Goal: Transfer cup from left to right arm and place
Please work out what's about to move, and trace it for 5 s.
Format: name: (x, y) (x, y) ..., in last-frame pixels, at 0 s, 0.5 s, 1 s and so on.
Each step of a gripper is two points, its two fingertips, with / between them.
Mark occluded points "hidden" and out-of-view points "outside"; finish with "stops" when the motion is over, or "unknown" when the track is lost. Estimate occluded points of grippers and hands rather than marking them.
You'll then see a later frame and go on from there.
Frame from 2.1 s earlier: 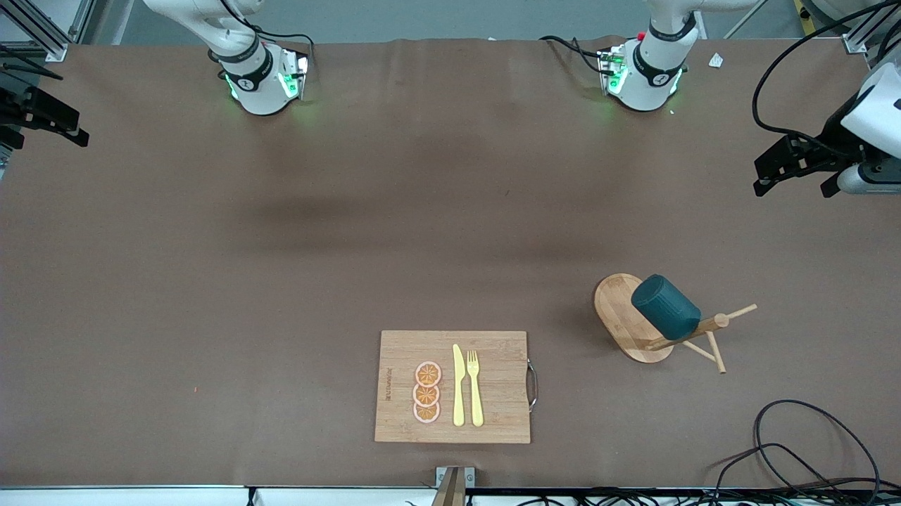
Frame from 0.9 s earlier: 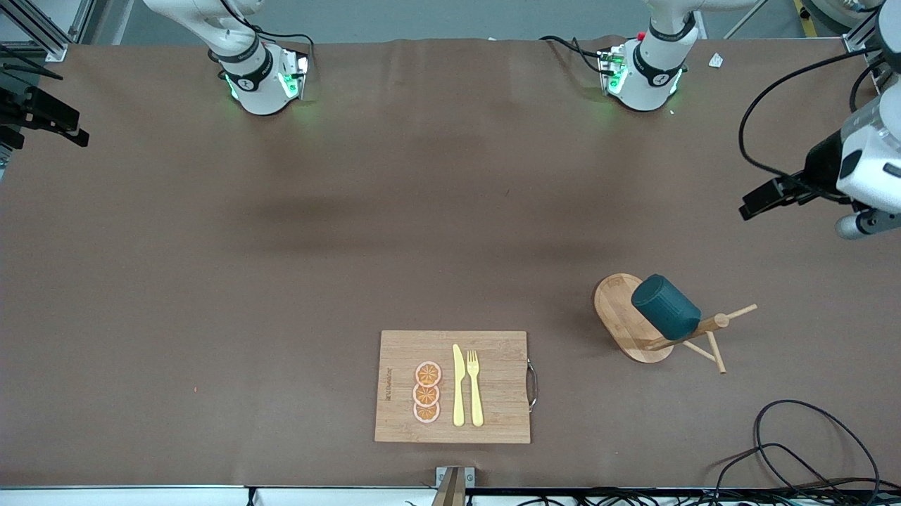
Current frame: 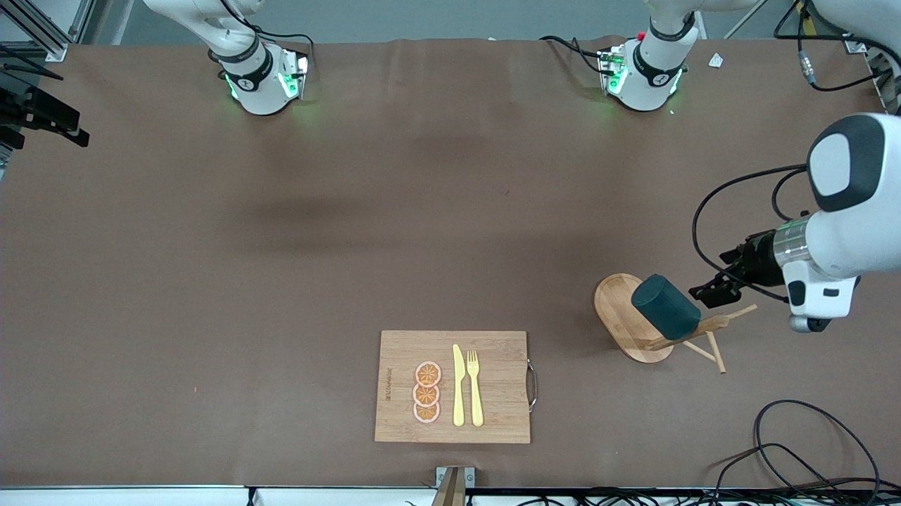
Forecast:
dark teal mug: (666, 306) (666, 306) (666, 306) (662, 309) (659, 311) (646, 296) (618, 273) (570, 247) (500, 221) (428, 190) (384, 192)
robot's left gripper: (695, 293)/(722, 260) (679, 320)/(702, 286) (667, 330)/(688, 296) (663, 334)/(682, 301) (662, 333)/(678, 304) (651, 320)/(666, 288) (623, 297)/(638, 263) (575, 272)/(595, 240) (490, 236)/(522, 212) (408, 191)/(448, 183) (360, 187)/(399, 186)

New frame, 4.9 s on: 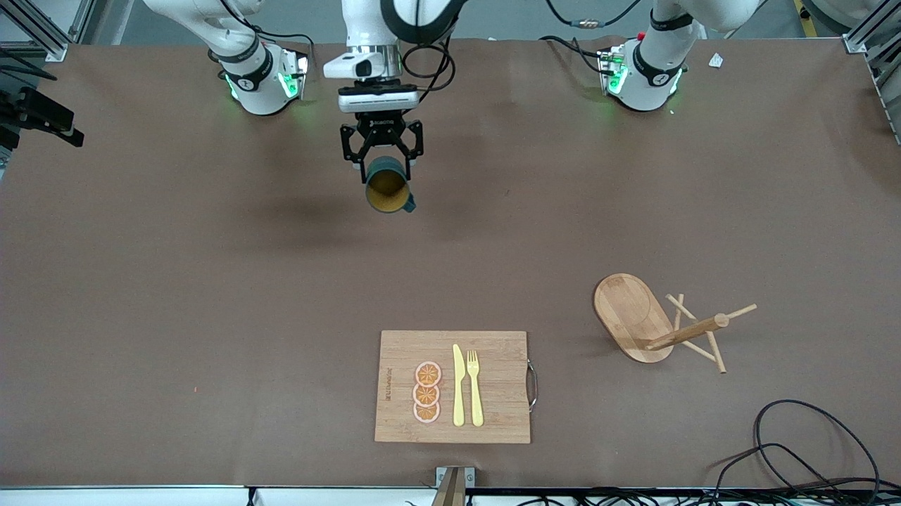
dark teal mug: (387, 186) (374, 214) (391, 230) (398, 236) stops
robot's left gripper: (367, 183)/(407, 180) (356, 209)/(391, 211) (375, 224)/(407, 227) (383, 230)/(413, 233) (391, 223)/(426, 221) (386, 208)/(423, 200) (396, 211)/(441, 203) (459, 244)/(510, 238) (562, 273)/(616, 262) (648, 262)/(704, 252) (716, 244)/(775, 244)
robot's right gripper: (20, 143)/(80, 141) (19, 142)/(79, 142) (19, 141)/(79, 142) (22, 144)/(81, 145) (24, 146)/(83, 147) (29, 167)/(85, 170) (60, 208)/(112, 213) (110, 206)/(153, 230) (229, 202)/(252, 242) (340, 188)/(341, 230) (387, 190)/(378, 228)

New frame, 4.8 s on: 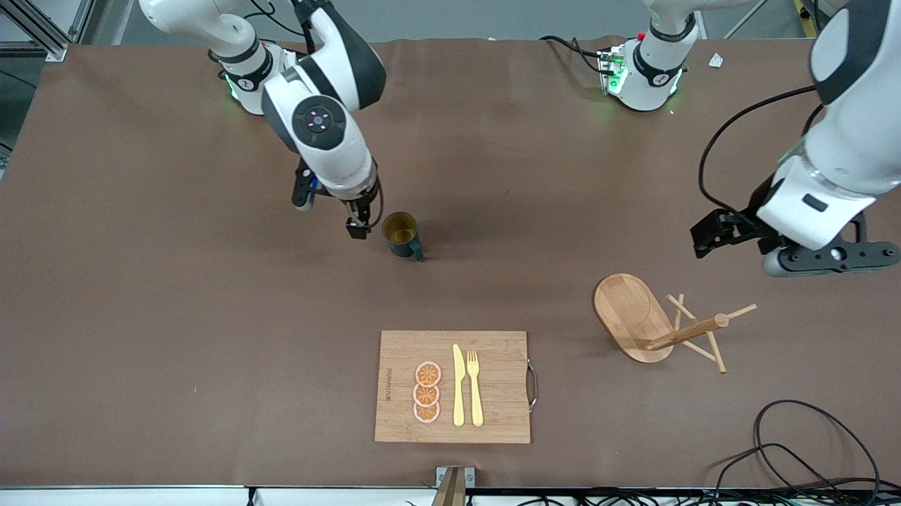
dark teal mug: (403, 236) (403, 236) (403, 236) (403, 236) (401, 235) (379, 234) (351, 235) (292, 245) (232, 246) (189, 250) (173, 253)
robot's left gripper: (699, 252)/(758, 249) (757, 226)/(819, 230) (755, 203)/(817, 208) (744, 174)/(806, 179) (749, 171)/(811, 175) (759, 173)/(821, 173) (767, 174)/(829, 175) (764, 180)/(826, 181) stops
robot's right gripper: (372, 189)/(366, 229) (401, 193)/(390, 228) (410, 194)/(400, 228) (413, 193)/(405, 226) (409, 209)/(407, 218) (394, 216)/(394, 218) (342, 221)/(343, 223) (270, 240)/(273, 241) (203, 253)/(205, 252) (161, 265)/(163, 263) (158, 269)/(159, 267)

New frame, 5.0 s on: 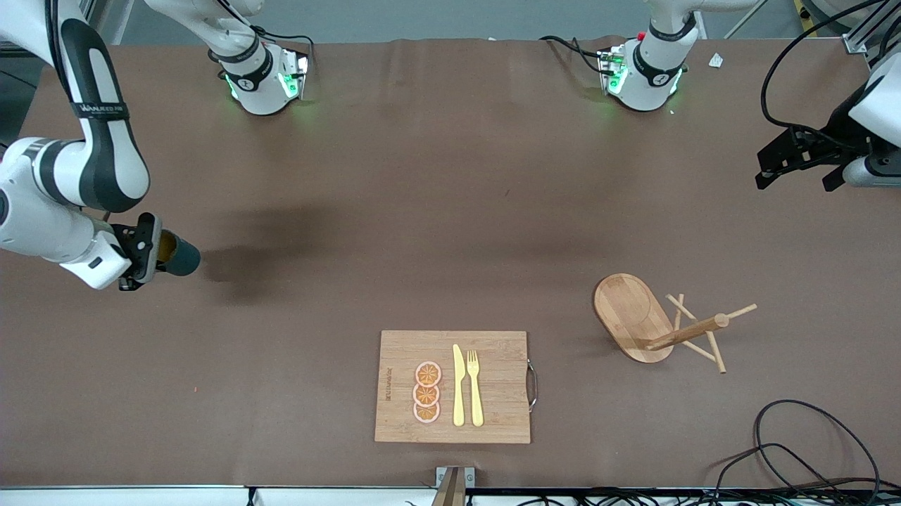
dark teal mug: (173, 253) (190, 255) (198, 256) stops
robot's right gripper: (159, 269)/(159, 267) (181, 271)/(181, 269) (191, 267)/(190, 265) (194, 271)/(192, 258) (174, 267)/(181, 228) (115, 263)/(139, 221) (74, 247)/(116, 215) (51, 224)/(103, 210) (43, 207)/(97, 207) (58, 191)/(112, 192) (33, 159)/(92, 160)

